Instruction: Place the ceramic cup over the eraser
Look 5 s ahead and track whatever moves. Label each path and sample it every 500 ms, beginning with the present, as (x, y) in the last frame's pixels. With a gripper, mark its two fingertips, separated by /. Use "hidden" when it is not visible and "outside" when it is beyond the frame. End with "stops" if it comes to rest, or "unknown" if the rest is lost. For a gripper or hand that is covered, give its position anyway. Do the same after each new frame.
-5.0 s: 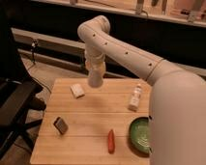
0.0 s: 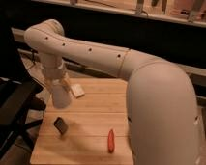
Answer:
white ceramic cup: (61, 96) (61, 97) (61, 98) (61, 99) (61, 99) (61, 100) (61, 101) (61, 101) (61, 101) (59, 106) (54, 111)
robot's right gripper: (61, 93)/(59, 93) (61, 95)/(59, 95) (61, 96)/(59, 96) (61, 97)/(59, 97) (61, 98)/(59, 98) (61, 99)/(59, 99) (61, 99)/(59, 99) (61, 99)/(59, 100) (61, 100)/(59, 100) (59, 104)/(57, 104) (61, 108)/(45, 112)

